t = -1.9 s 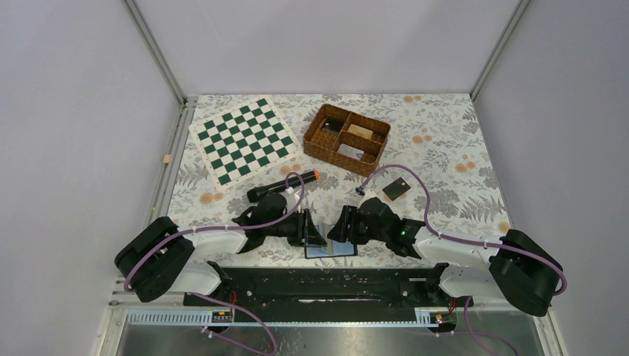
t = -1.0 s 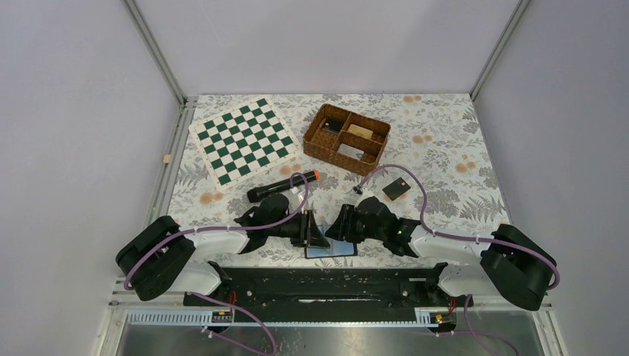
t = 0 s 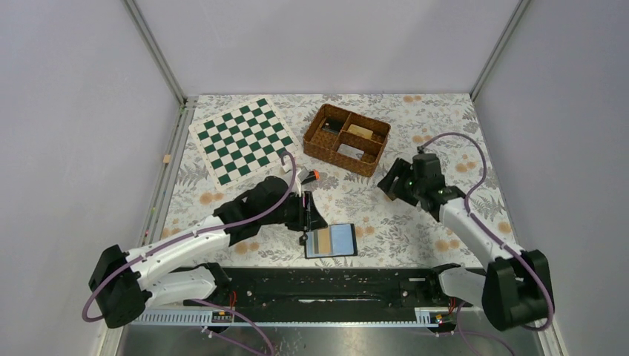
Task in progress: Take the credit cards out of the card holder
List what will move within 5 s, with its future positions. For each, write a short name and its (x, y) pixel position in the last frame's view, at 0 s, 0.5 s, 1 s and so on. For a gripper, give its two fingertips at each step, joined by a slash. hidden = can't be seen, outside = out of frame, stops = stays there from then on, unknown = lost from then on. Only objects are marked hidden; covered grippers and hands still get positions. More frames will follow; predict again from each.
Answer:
robot's left gripper: (318, 222)/(326, 224) (316, 226)/(324, 227) (314, 224)/(322, 226) (315, 224)/(323, 225) (314, 225)/(322, 226) (302, 224)/(312, 225) (298, 224)/(308, 226) (294, 221)/(304, 222) (289, 219)/(299, 220) (288, 221)/(299, 222) (294, 234)/(303, 235)
robot's right gripper: (379, 185)/(396, 194) (403, 166)/(418, 177) (399, 173)/(413, 182) (396, 178)/(408, 186) (395, 193)/(405, 200) (394, 192)/(402, 200) (394, 173)/(402, 182) (385, 175)/(391, 181) (372, 189)/(377, 193) (380, 192)/(385, 197) (371, 198)/(379, 203)

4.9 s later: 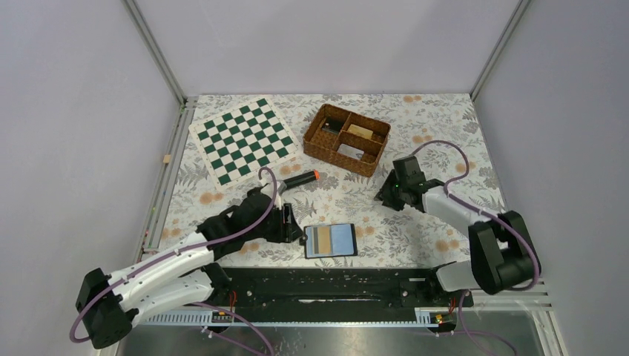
robot's left gripper: (292, 232)/(302, 233) (315, 239)/(321, 239) (305, 245)/(310, 244) (304, 247)/(307, 246) (306, 239)/(309, 239) (304, 242)/(308, 241) (306, 241)/(310, 240) (301, 240)/(307, 239) (304, 240)/(309, 239) (307, 242)/(310, 241) (310, 238)/(314, 237)
robot's right gripper: (375, 198)/(383, 203) (335, 230)/(344, 232) (324, 235)/(333, 237) (328, 237)/(328, 237) (325, 236)/(325, 236) (324, 236)/(324, 236) (323, 236)/(323, 236) (323, 236)/(323, 236) (322, 236)/(322, 236) (323, 236)/(324, 236) (325, 239)/(328, 239)

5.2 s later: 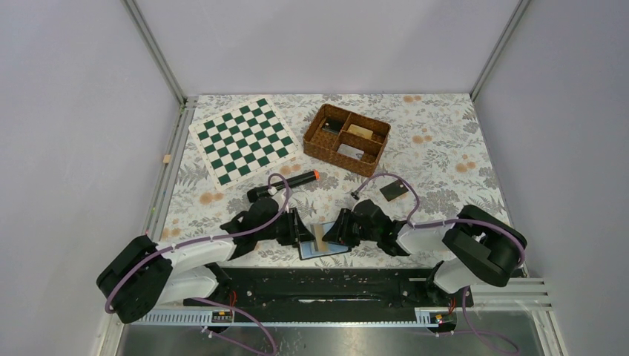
gold credit card: (319, 237) (323, 238) (327, 238) (332, 237) (335, 237) (337, 238) (338, 238) (339, 238) (339, 238) (337, 239) (334, 240)
robot's left gripper: (310, 239)/(315, 238) (317, 237)/(321, 237) (322, 235)/(326, 235) (331, 233)/(335, 233) (333, 231)/(337, 231) (328, 233)/(333, 233) stops
robot's right gripper: (323, 238)/(329, 240) (322, 237)/(333, 241) (330, 239)/(341, 242) (339, 239)/(347, 242) (346, 238)/(354, 240) (349, 238)/(359, 240) (351, 237)/(362, 238) (347, 235)/(358, 236) (345, 234)/(355, 234) (345, 235)/(351, 235) (346, 237)/(348, 237)

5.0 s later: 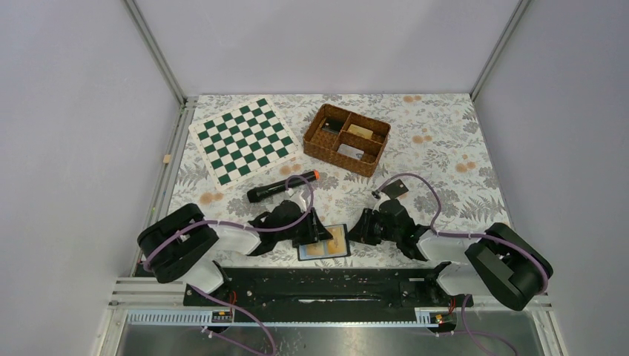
black card holder with blue sleeves: (323, 243) (321, 243) (321, 243) (320, 243) (318, 243) (314, 243) (312, 244) (311, 244) stops
gold credit card: (334, 240) (332, 241) (332, 241) (332, 241) (330, 241) (326, 241) (324, 242) stops
robot's left gripper: (327, 237)/(332, 236) (322, 236)/(327, 235) (322, 238)/(328, 237) (323, 238)/(328, 237) (323, 237)/(328, 236) (316, 238)/(322, 238) stops
robot's right gripper: (346, 237)/(348, 237) (347, 238)/(351, 239) (345, 241)/(350, 242) (341, 240)/(346, 242) (340, 241)/(340, 241) (337, 243)/(337, 243) (336, 245)/(338, 246) (334, 239)/(338, 242) (327, 240)/(333, 242) (328, 241)/(329, 241) (325, 240)/(326, 241)

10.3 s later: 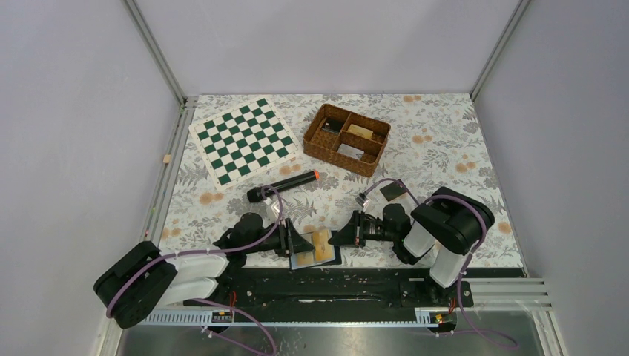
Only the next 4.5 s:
robot's left gripper: (309, 248)/(314, 247) (311, 241)/(315, 241) (312, 239)/(316, 239) (314, 234)/(315, 234) (313, 236)/(313, 236) (315, 242)/(315, 242) (316, 243)/(316, 243) (315, 241)/(315, 241) stops

